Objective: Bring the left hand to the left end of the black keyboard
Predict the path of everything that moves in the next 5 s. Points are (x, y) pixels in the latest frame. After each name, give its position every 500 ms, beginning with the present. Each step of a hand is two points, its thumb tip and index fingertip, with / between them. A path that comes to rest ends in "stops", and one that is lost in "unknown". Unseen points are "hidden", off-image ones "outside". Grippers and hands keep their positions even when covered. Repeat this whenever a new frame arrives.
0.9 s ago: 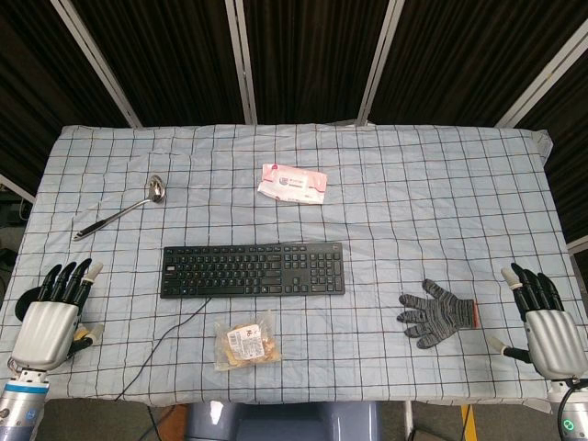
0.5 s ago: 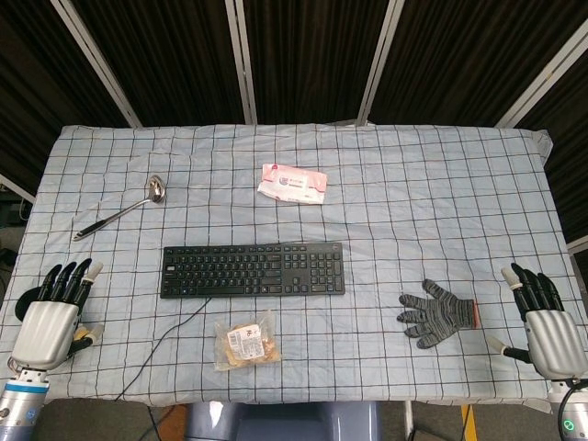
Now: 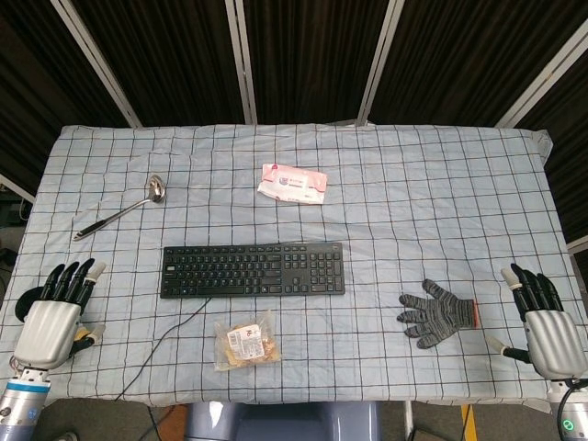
left robot hand: (104, 325)/(104, 263) (112, 299)/(130, 255) (143, 285)/(158, 250) (166, 278)/(177, 250) (174, 278)/(186, 249) (178, 277)/(188, 248) (180, 279)/(190, 249) (182, 280)/(192, 250) (182, 280)/(192, 250) (179, 274)/(190, 243) (152, 282)/(160, 238)

